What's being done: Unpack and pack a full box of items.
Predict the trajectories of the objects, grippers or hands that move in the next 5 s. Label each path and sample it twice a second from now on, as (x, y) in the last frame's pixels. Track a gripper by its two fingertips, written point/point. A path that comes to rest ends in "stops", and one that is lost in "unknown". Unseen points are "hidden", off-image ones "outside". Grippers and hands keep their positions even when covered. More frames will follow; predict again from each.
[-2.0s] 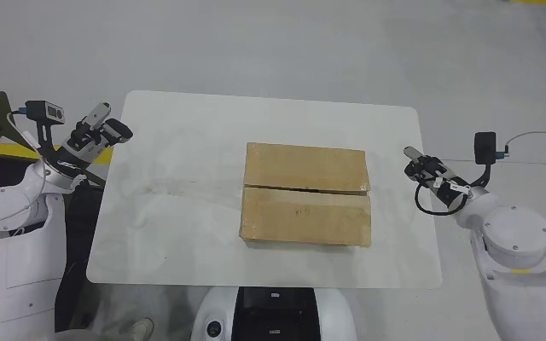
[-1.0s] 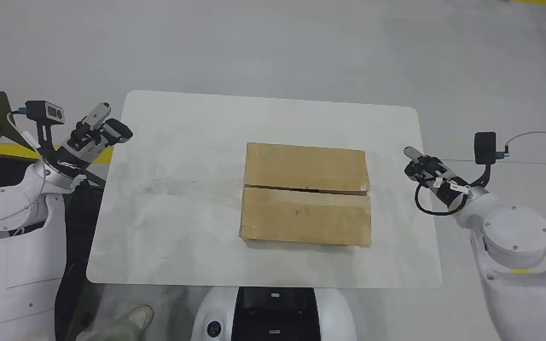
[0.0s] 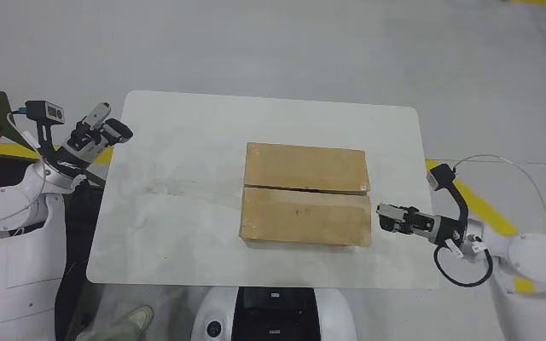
robot's right gripper: (379, 207)/(381, 215) (380, 207)/(378, 216) (378, 192)/(374, 204) (376, 188)/(371, 201) (381, 195)/(367, 206) (385, 220)/(369, 226) (377, 249)/(364, 253) (374, 250)/(361, 255) (366, 250)/(356, 256) (344, 258)/(340, 271) (326, 258)/(330, 258)

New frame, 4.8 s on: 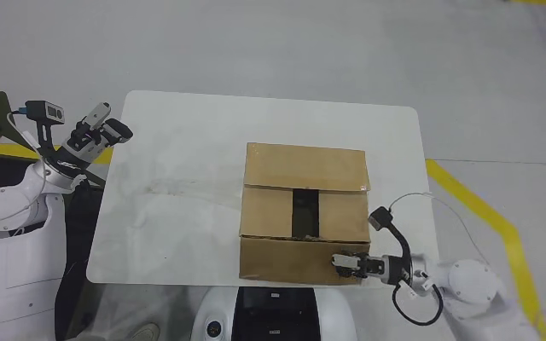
cardboard box: (305, 195) (305, 194) (302, 189) (299, 183) (299, 179) stops
robot's left gripper: (128, 122)/(104, 106) (128, 122)/(104, 106) (128, 122)/(104, 106) (128, 122)/(104, 106) (128, 122)/(104, 106) (128, 121)/(104, 106) (128, 122)/(104, 106) (128, 122)/(104, 106) (128, 122)/(104, 106) (171, 117)/(154, 104) (233, 137)/(226, 126)
robot's right gripper: (334, 259)/(333, 261) (316, 258)/(322, 256) (293, 261)/(304, 254) (276, 250)/(292, 244) (280, 247)/(299, 243) (288, 252)/(303, 246) (341, 211)/(335, 217) (402, 172)/(383, 187) (412, 167)/(390, 183) stops

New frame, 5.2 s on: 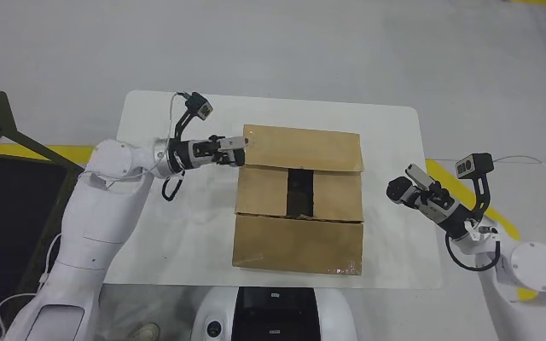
robot's left gripper: (249, 152)/(244, 141) (259, 186)/(260, 177) (250, 173)/(252, 159) (253, 149)/(248, 133) (258, 114)/(256, 104) (263, 99)/(264, 87) (262, 99)/(264, 87) (261, 95)/(274, 87) (260, 98)/(278, 86) (256, 103)/(276, 89) (250, 75)/(253, 53)

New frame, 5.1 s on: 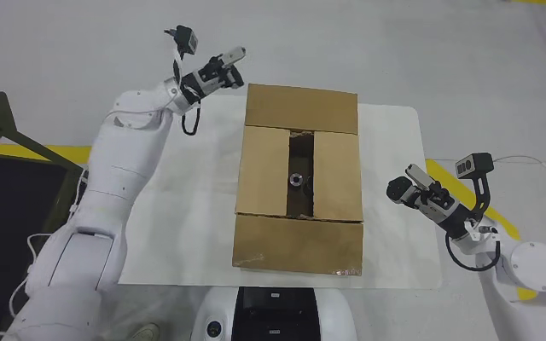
robot's left gripper: (244, 72)/(243, 50) (217, 107)/(210, 99) (182, 121)/(169, 114) (175, 117)/(164, 107) stops
robot's right gripper: (412, 167)/(390, 183) (412, 167)/(390, 183) (412, 167)/(390, 183) (412, 165)/(390, 182) (329, 175)/(334, 189) (288, 178)/(306, 191) (283, 182)/(301, 193) (275, 179)/(293, 193) (266, 181)/(282, 198) (255, 185)/(268, 195) (218, 196)/(234, 194)

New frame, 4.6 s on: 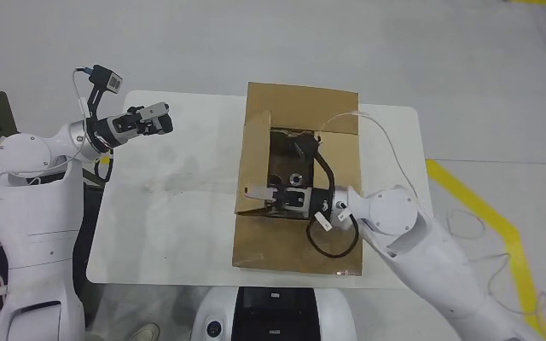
robot's left gripper: (175, 117)/(164, 107) (177, 115)/(166, 104) (194, 111)/(176, 101) (207, 120)/(197, 101) (212, 132)/(215, 115) (226, 142)/(233, 127) (229, 138)/(234, 124) (238, 135)/(238, 133) (266, 135)/(273, 129) (266, 134)/(273, 128) (290, 127)/(301, 117)
robot's right gripper: (247, 190)/(260, 197) (213, 196)/(229, 193) (184, 209)/(208, 203) (198, 193)/(219, 195) (250, 172)/(261, 180) (281, 176)/(283, 185) (281, 185)/(282, 192) (304, 188)/(299, 193) (336, 192)/(322, 203) (336, 192)/(322, 204) (345, 190)/(328, 206)

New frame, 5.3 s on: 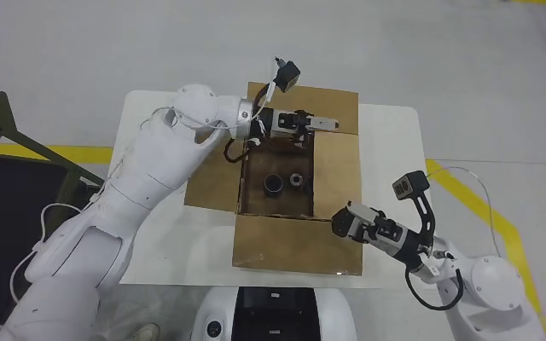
cardboard box: (300, 177) (300, 177) (300, 177) (301, 177) (302, 177) (302, 177) (302, 177) (302, 177) (299, 177) (287, 175) (287, 175)
robot's left gripper: (316, 137)/(336, 125) (314, 149)/(340, 140) (322, 151)/(350, 145) (337, 147)/(357, 138) (341, 149)/(354, 134) (308, 124)/(308, 107) (265, 111)/(249, 100) (220, 99)/(191, 90) (186, 96)/(165, 80) (174, 96)/(150, 80) (161, 87)/(144, 68)
robot's right gripper: (351, 203)/(333, 218) (332, 223)/(322, 236) (323, 219)/(318, 233) (321, 212)/(318, 230) (349, 193)/(337, 210) (391, 174)/(374, 192) (400, 163)/(388, 187) (394, 154)/(385, 181) (363, 157)/(363, 181) (350, 152)/(353, 174) (340, 163)/(353, 172)

